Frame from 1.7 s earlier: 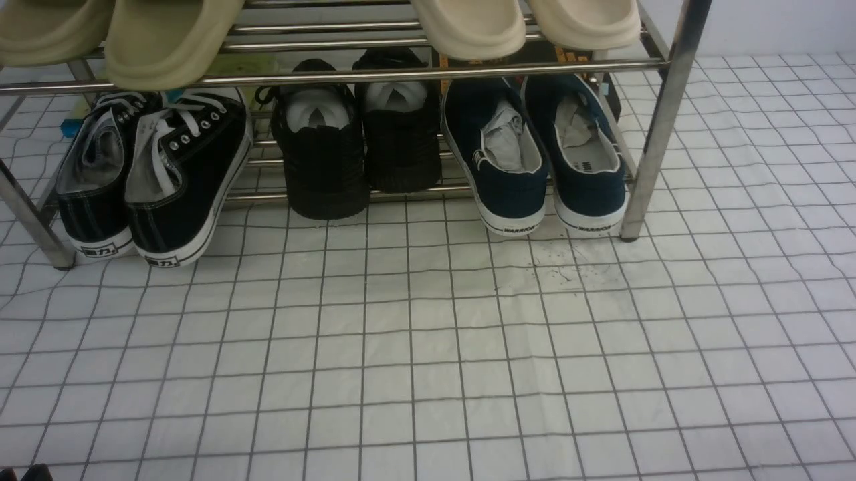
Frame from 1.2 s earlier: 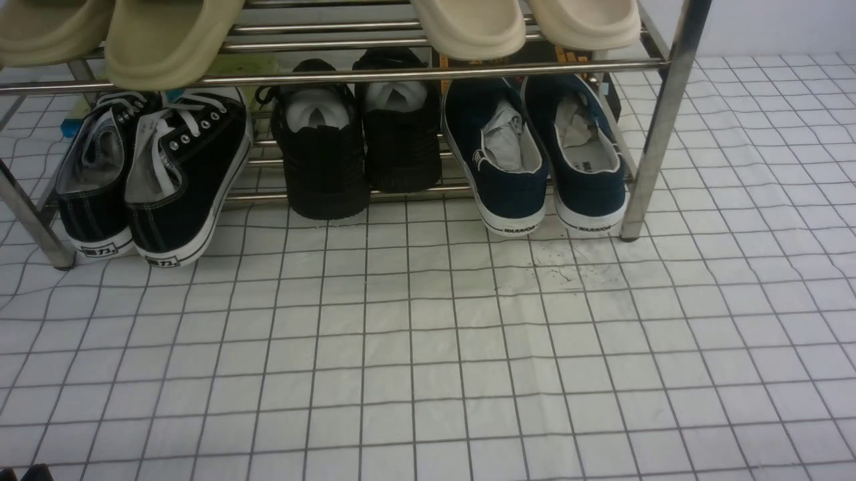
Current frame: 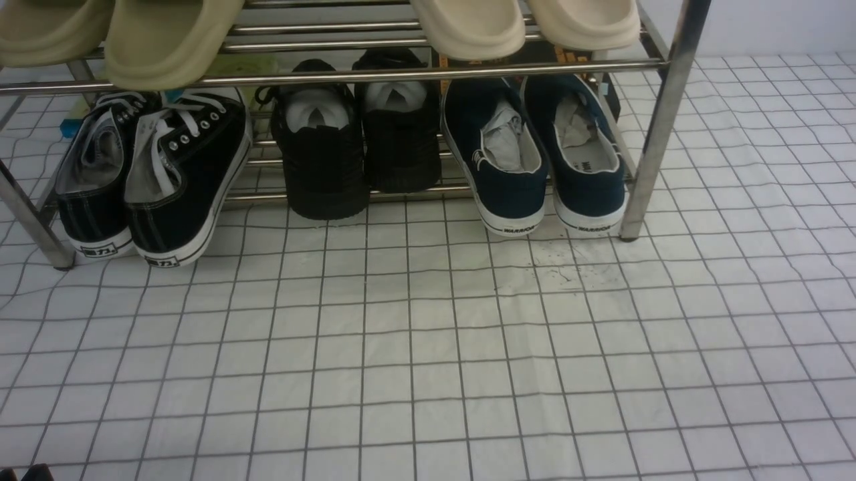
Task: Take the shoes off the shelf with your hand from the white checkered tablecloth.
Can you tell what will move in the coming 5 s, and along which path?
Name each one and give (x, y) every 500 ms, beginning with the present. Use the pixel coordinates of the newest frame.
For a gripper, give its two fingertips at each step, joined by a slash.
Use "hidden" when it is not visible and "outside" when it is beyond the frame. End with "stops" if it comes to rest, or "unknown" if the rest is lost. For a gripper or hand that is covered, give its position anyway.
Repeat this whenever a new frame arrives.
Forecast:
navy slip-on shoe: (495, 150) (495, 150) (495, 150) (495, 150) (505, 164) (516, 187) (526, 247) (528, 310) (512, 316) stops
cream slipper: (467, 19) (466, 18) (465, 17) (461, 11) (453, 6) (434, 13) (415, 37) stops
robot's right gripper: outside (678, 307)/(680, 307) (514, 184)/(533, 176) (472, 166)/(507, 151) (486, 174)/(491, 172) (497, 178)/(502, 175) (518, 272)/(524, 268) (499, 299)/(505, 296) (473, 301)/(504, 290) (557, 176)/(567, 172) (537, 193)/(570, 173)

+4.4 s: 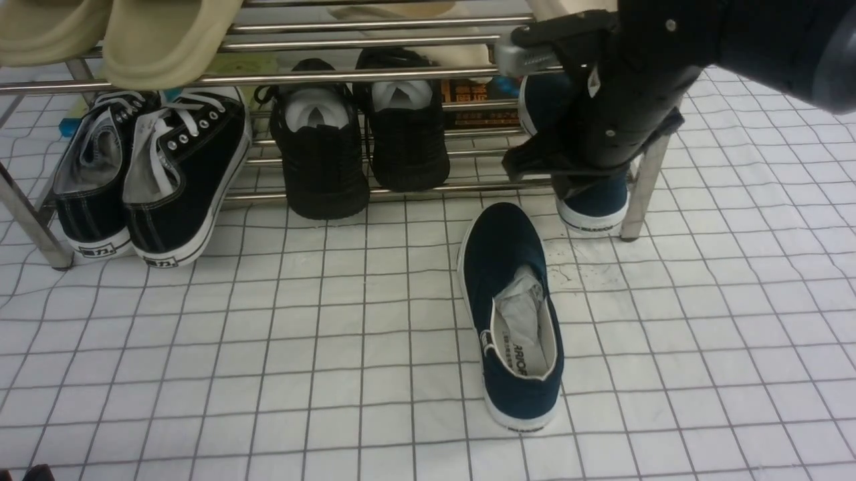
navy slip-on shoe: (575, 150) (580, 158) (585, 165) (599, 207) (616, 257) (626, 283) (620, 292) (614, 301) stops
robot's right gripper: (558, 187)/(561, 187) (534, 184)/(569, 164) (562, 191)/(567, 188) (618, 268)/(622, 266) (596, 339)/(600, 338) (624, 311)/(628, 310) (592, 321)/(609, 316) (674, 250)/(687, 245) (818, 292)/(818, 292) (842, 288)/(843, 288) (815, 314)/(817, 312)

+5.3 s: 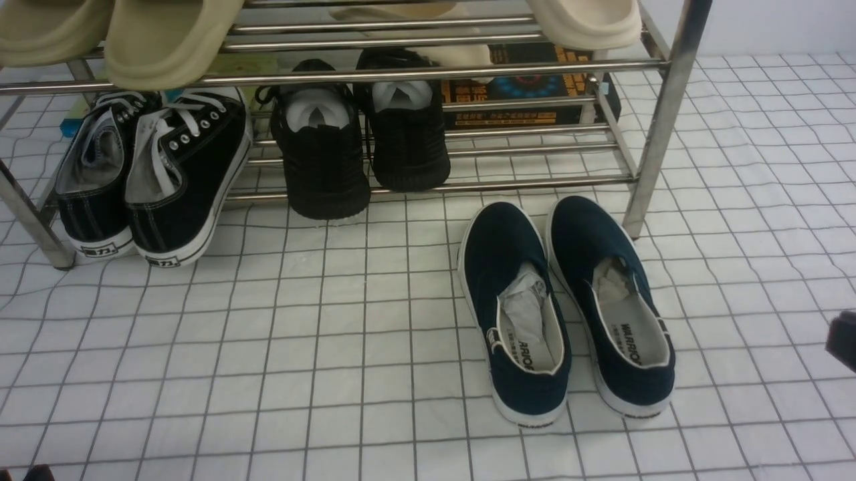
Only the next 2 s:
robot's right gripper: (837, 339)/(839, 337) outside outside stops

